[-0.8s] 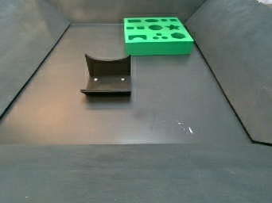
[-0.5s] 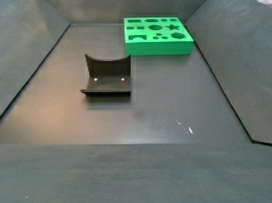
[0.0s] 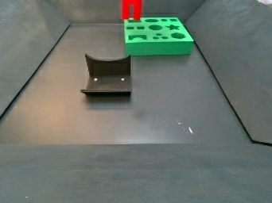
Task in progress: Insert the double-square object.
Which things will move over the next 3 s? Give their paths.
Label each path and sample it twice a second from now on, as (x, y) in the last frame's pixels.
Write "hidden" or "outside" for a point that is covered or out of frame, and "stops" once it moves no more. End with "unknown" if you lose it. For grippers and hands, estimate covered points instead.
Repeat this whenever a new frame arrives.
red double-square peg: (132, 4) (135, 11) stops

